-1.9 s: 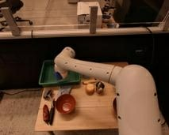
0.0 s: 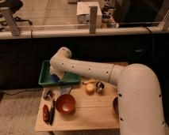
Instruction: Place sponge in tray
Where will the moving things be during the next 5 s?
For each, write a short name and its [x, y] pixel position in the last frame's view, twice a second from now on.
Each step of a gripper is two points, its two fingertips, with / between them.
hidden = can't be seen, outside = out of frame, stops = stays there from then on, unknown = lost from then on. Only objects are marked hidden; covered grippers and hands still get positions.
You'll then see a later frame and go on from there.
blue sponge: [55, 77] [53, 78] [53, 80] [54, 79] [55, 78] [55, 75] [57, 73] [58, 72] stops
robot's right gripper: [62, 78]/[51, 72] [59, 78]/[52, 74] [57, 79]/[53, 77] [55, 77]/[54, 77] [56, 75]/[55, 75] [56, 74]/[55, 73] [57, 71]/[56, 71] [59, 70]/[58, 69] [59, 70]/[58, 69] [62, 73]/[56, 67] [66, 75]/[54, 64]

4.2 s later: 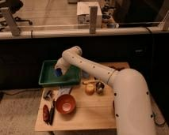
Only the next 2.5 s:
blue sponge: [58, 72] [58, 72] [57, 72] [60, 76] [60, 77] [60, 77]
robot's right gripper: [60, 71]/[58, 69] [64, 74]/[55, 66] [66, 75]/[54, 64] stops

